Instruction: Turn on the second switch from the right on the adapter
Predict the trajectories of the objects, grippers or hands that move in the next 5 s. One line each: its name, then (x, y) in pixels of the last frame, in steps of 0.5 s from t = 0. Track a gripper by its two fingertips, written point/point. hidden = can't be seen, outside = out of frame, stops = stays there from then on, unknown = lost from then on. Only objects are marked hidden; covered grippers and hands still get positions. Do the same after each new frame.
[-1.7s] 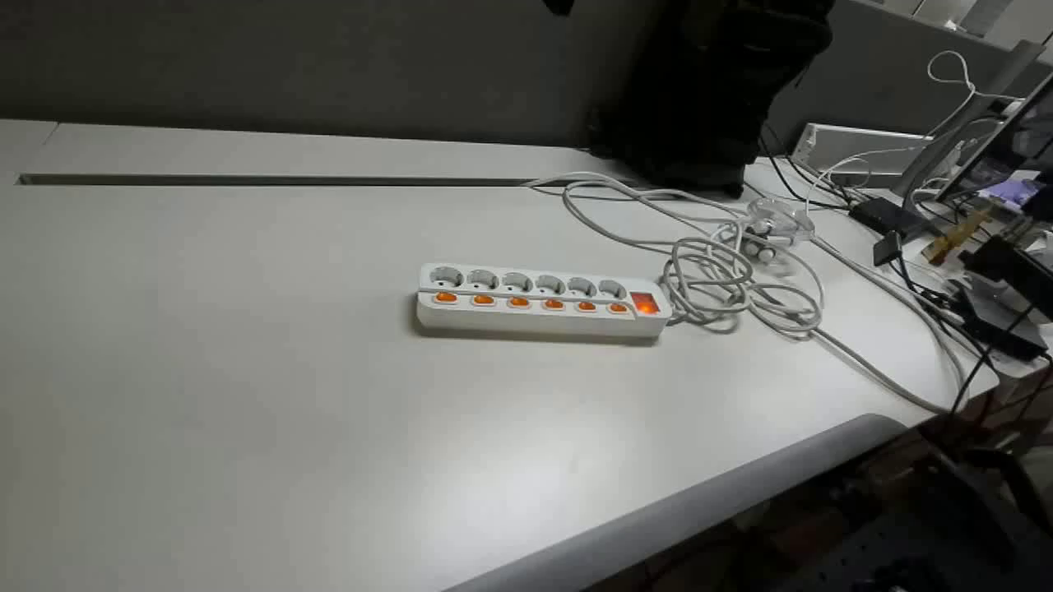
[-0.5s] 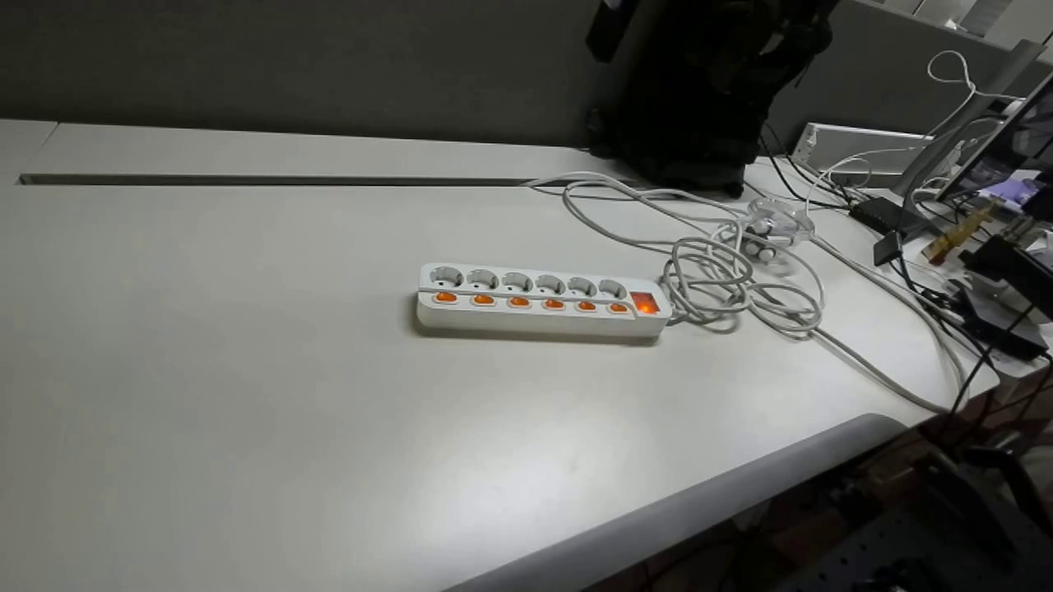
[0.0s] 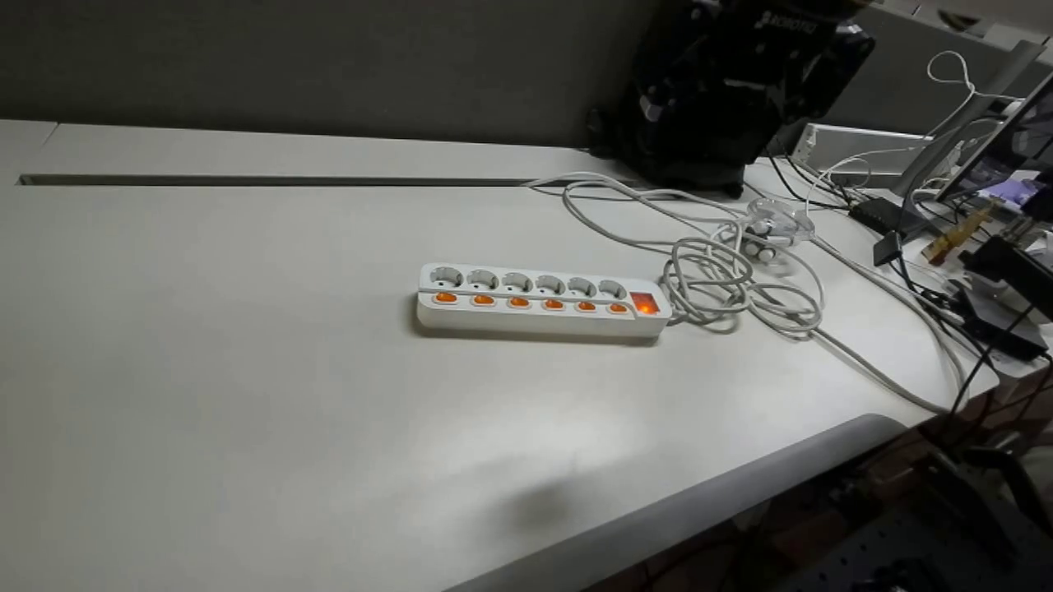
black robot gripper: (648, 120)/(681, 125) (651, 191)/(674, 194) (653, 238)/(666, 240) (652, 247)/(660, 250) (649, 254)/(657, 257) (640, 267)/(648, 271) (631, 281)/(638, 284) (604, 295)/(612, 298) (592, 301)/(601, 304) (589, 304)/(597, 307) (591, 295)/(599, 298)

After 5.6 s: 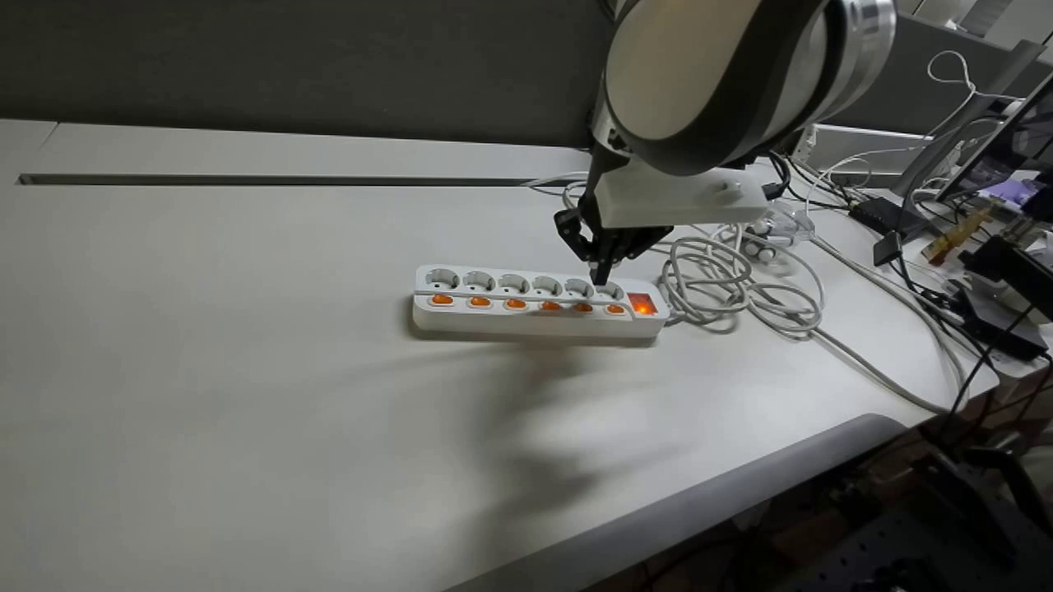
black robot gripper: (594, 283)/(602, 286) (586, 288)/(594, 291) (577, 294)/(585, 296) (569, 300)/(578, 301) (571, 303)/(579, 305) (573, 308)/(582, 310) (579, 302)/(587, 303) (583, 303)/(590, 304) (585, 307)/(592, 309) stops

